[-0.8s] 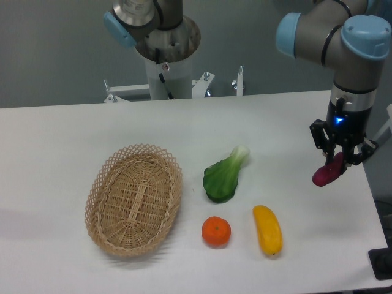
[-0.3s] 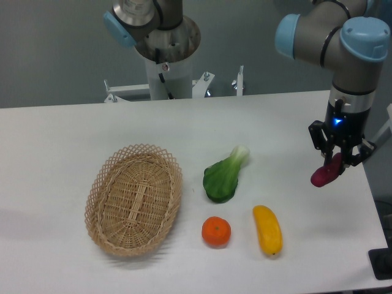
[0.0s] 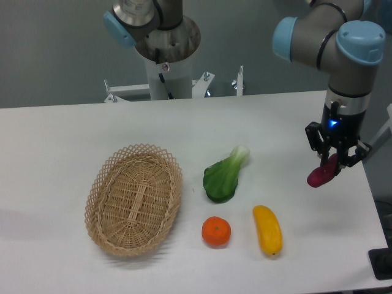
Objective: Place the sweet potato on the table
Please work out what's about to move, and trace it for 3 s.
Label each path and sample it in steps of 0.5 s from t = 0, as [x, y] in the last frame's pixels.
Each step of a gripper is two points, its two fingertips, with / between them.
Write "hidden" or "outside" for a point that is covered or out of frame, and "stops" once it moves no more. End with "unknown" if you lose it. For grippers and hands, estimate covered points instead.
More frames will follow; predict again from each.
purple sweet potato: [323, 171] [310, 170] [300, 167] [295, 161] stops
gripper: [332, 170]/[327, 167] [323, 171]/[318, 168] [308, 165]/[304, 162] [302, 157]/[299, 153] [308, 163]/[293, 146] [333, 162]/[308, 143] [379, 162]/[346, 144]

